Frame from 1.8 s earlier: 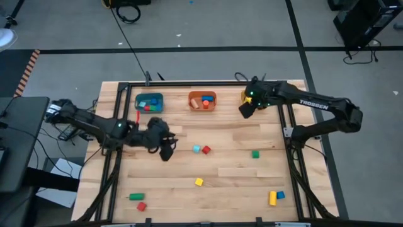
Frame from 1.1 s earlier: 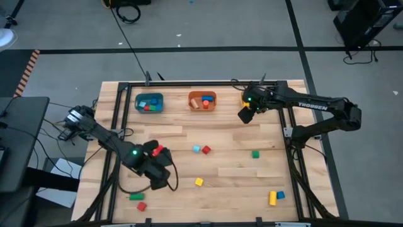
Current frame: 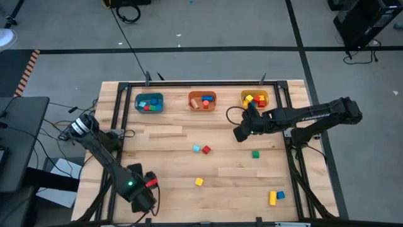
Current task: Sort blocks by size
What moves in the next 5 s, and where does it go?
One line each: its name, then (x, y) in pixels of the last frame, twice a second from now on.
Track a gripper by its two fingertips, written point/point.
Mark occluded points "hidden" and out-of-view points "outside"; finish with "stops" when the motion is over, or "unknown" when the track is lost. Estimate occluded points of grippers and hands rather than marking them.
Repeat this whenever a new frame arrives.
robot's left gripper: (140, 182)/(142, 193) (135, 190)/(136, 201) (137, 192)/(137, 200) (146, 195)/(148, 201) (183, 161)/(186, 164) (191, 108)/(196, 110) (190, 92)/(194, 93) (196, 92)/(201, 93) (200, 89)/(206, 91) (214, 96)/(219, 100) (212, 126)/(218, 131)
robot's right gripper: (239, 129)/(247, 126) (239, 132)/(246, 129) (239, 131)/(246, 128) (243, 143)/(247, 137) (250, 143)/(252, 138) (251, 147)/(253, 142) (249, 138)/(252, 133) (249, 132)/(252, 129) (249, 132)/(252, 129) (249, 134)/(252, 130) (249, 139)/(251, 134)

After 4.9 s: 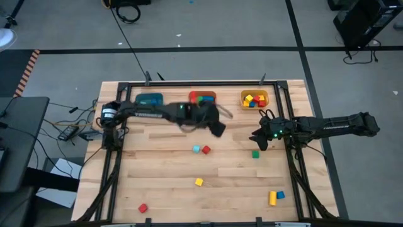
robot's left gripper: (212, 118)/(219, 123) (206, 152)/(213, 158) (197, 164)/(204, 169) (202, 165)/(208, 172) (188, 165)/(193, 174) (177, 177)/(179, 185) (167, 183)/(169, 191) (165, 184)/(167, 192) (165, 184)/(166, 193) (162, 179)/(163, 188) (162, 158)/(166, 165)
robot's right gripper: (249, 138)/(252, 134) (249, 140)/(251, 135) (250, 143)/(251, 138) (252, 144)/(253, 137) (255, 148)/(261, 144) (251, 154)/(258, 152) (252, 156)/(260, 154) (257, 159)/(264, 158) (257, 161)/(262, 160) (235, 145)/(240, 144) (214, 121)/(218, 118)

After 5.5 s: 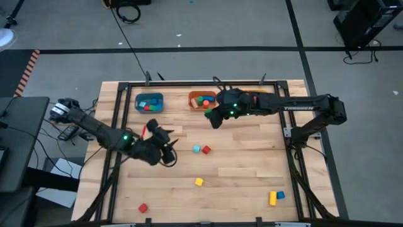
green cube: (208, 112) (208, 110) (204, 104) (201, 100) (201, 100) (201, 100) (202, 100) (202, 98) (191, 93) (173, 86) (157, 88)
robot's left gripper: (174, 131)/(179, 139) (190, 116)/(194, 126) (193, 108)/(199, 117) (197, 100)/(204, 109) (200, 97)/(207, 105) (201, 97)/(206, 104) (201, 99)/(206, 103) (201, 98)/(205, 103) (191, 93)/(196, 96) (169, 86)/(175, 87) (155, 84)/(160, 85)
robot's right gripper: (205, 115)/(209, 113) (205, 113)/(208, 110) (199, 103)/(200, 99) (199, 103)/(200, 100) (199, 105)/(200, 101) (199, 104)/(200, 100) (199, 104)/(200, 100) (199, 103)/(201, 98) (206, 94)/(209, 88) (210, 89)/(214, 84) (211, 90)/(216, 84)

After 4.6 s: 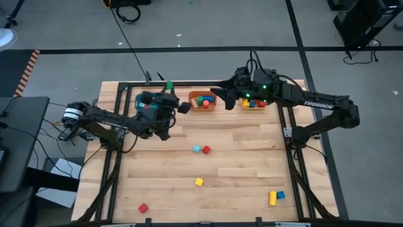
green cube: (169, 85) (154, 88) (153, 95) (155, 102) hidden hidden hidden hidden (158, 101) stops
robot's left gripper: (167, 84)/(173, 85) (152, 85)/(157, 86) (146, 93)/(151, 93) (155, 104)/(159, 104) (156, 106)/(160, 105) (151, 101)/(156, 101) (154, 102)/(160, 102) (172, 106)/(176, 110) (172, 121)/(175, 127) (173, 134)/(175, 140) (172, 138)/(174, 145)
robot's right gripper: (211, 89)/(215, 84) (212, 89)/(216, 83) (212, 90)/(217, 83) (213, 91)/(217, 84) (214, 88)/(219, 81) (215, 87)/(219, 80) (216, 90)/(220, 83) (226, 100)/(232, 93) (245, 125)/(254, 121) (262, 168)/(272, 165) (270, 196)/(281, 195)

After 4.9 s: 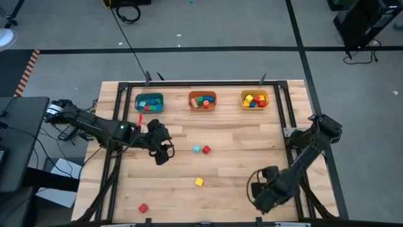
yellow cylinder: hidden hidden hidden hidden hidden (215, 113) (207, 96) hidden hidden hidden (208, 103)
robot's left gripper: (172, 138)/(174, 145) (172, 140)/(174, 146) (172, 141)/(174, 148) (172, 141)/(174, 148) (174, 141)/(176, 147) (176, 137)/(179, 143) (175, 126)/(179, 131) (173, 124)/(178, 128) (173, 126)/(177, 131) (168, 133)/(173, 140) (160, 147)/(166, 152)
robot's right gripper: (269, 192)/(280, 191) (269, 202)/(280, 201) (267, 201)/(277, 201) (265, 198)/(271, 197) (238, 169)/(243, 167) (213, 121)/(217, 119) (210, 103)/(213, 100) (210, 101)/(213, 96) (214, 103)/(220, 97) (227, 132)/(234, 127) (247, 162)/(255, 160)

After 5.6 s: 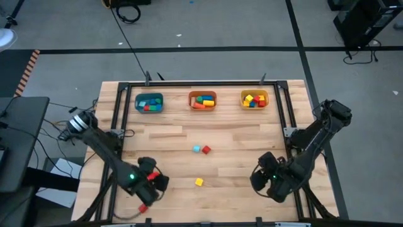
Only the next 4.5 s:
red cube: (143, 208) hidden hidden hidden hidden hidden hidden (217, 141) (223, 104) (233, 86)
yellow cube: (199, 182) (199, 182) (199, 182) (199, 182) (199, 182) (199, 182) (199, 182) (207, 175) (213, 170) (213, 170)
robot's left gripper: (151, 173)/(160, 177) (144, 188)/(154, 193) (145, 199)/(152, 207) (144, 200)/(150, 209) (142, 203)/(148, 212) (142, 207)/(146, 213) (161, 203)/(165, 208) (199, 169)/(202, 174) (221, 99)/(224, 103) (236, 86)/(238, 90)
robot's right gripper: (255, 174)/(261, 170) (257, 181)/(263, 176) (256, 182)/(262, 177) (256, 181)/(261, 177) (256, 182)/(261, 177) (256, 182)/(261, 177) (262, 189)/(266, 184) (269, 191)/(273, 188) (260, 173)/(264, 171) (253, 162)/(258, 161)

